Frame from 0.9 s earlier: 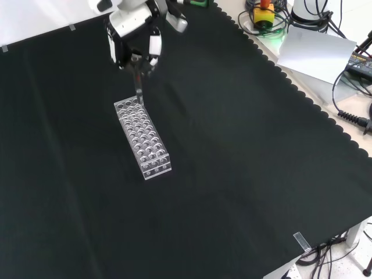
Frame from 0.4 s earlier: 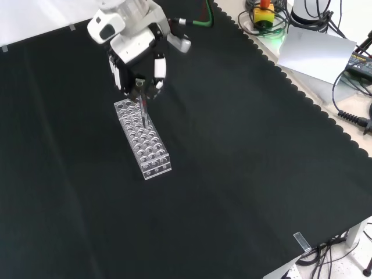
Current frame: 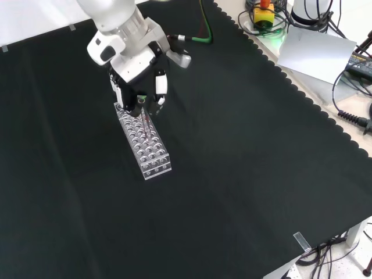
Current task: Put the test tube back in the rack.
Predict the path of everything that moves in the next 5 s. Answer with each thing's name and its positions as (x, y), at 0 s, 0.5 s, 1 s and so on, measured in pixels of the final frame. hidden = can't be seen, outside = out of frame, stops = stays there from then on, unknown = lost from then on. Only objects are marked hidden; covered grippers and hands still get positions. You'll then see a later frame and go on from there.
clear test tube: (145, 121) (146, 130) (147, 133) (148, 136) (148, 138) (150, 141) (151, 144) (152, 149) (152, 154) stops
robot's hand: (150, 107) (151, 117) (151, 120) (152, 123) (152, 126) (155, 128) (156, 132) (155, 135) (158, 143) (162, 143) (152, 145)

